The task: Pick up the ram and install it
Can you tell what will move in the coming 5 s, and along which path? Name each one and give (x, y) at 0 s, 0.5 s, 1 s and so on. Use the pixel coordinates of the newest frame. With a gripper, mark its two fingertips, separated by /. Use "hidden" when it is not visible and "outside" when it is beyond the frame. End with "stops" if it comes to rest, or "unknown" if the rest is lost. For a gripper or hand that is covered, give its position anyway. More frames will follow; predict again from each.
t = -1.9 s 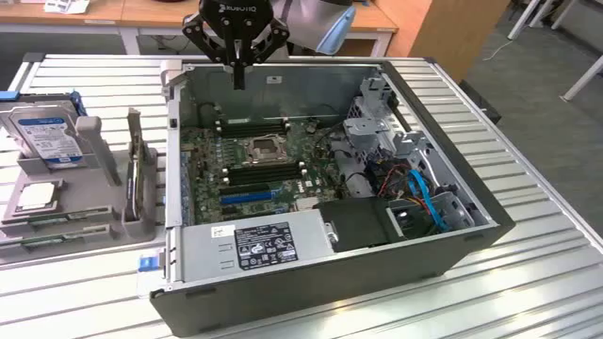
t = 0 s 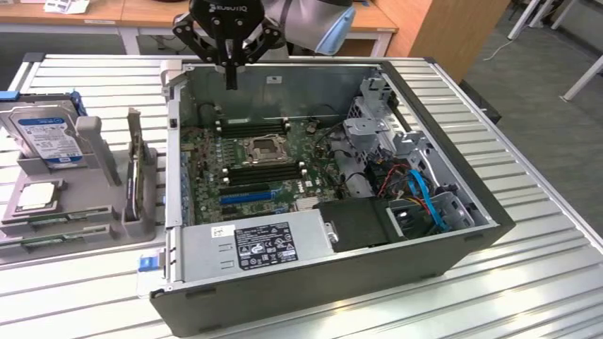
black robot gripper: (229, 89)/(235, 89) (223, 89)/(229, 89) (217, 89)/(222, 89) (210, 89)/(216, 89) (201, 90)/(207, 90) (192, 90)/(198, 90) (183, 91)/(189, 91) (174, 91)/(180, 91) (166, 91)/(172, 91) (161, 92)/(168, 91) (155, 92)/(161, 92)

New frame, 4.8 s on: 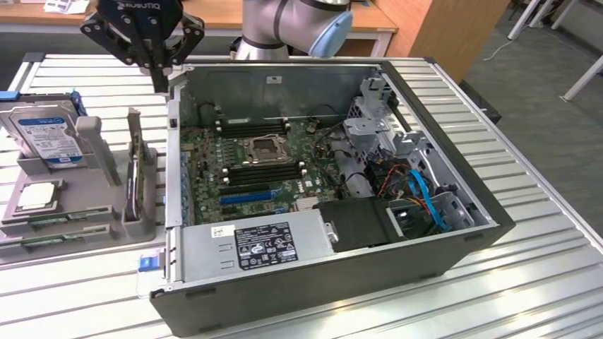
black robot gripper: (158, 92)/(165, 91) (150, 93)/(156, 92) (141, 93)/(148, 92) (132, 93)/(139, 93) (123, 94)/(130, 93) (115, 94)/(121, 93) (105, 94)/(112, 93) (95, 95)/(103, 94) (84, 96)/(92, 95) (72, 96)/(80, 95) (62, 96)/(70, 95)

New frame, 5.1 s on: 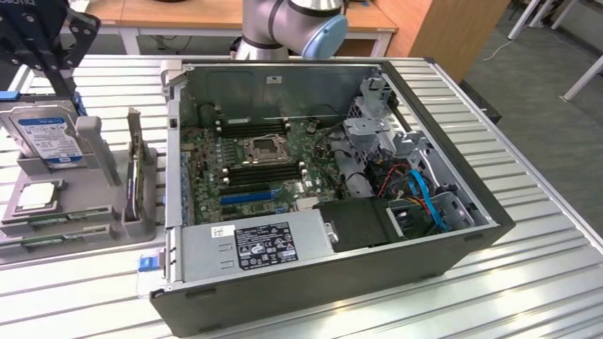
black robot gripper: (60, 96)/(68, 95) (51, 97)/(58, 96) (42, 97)/(50, 96) (33, 97)/(41, 96) (21, 98)/(29, 97) (15, 99)/(24, 98) (15, 99)/(24, 98) (14, 100)/(23, 99) (13, 102)/(22, 101) (12, 104)/(20, 103) (10, 106)/(19, 105)

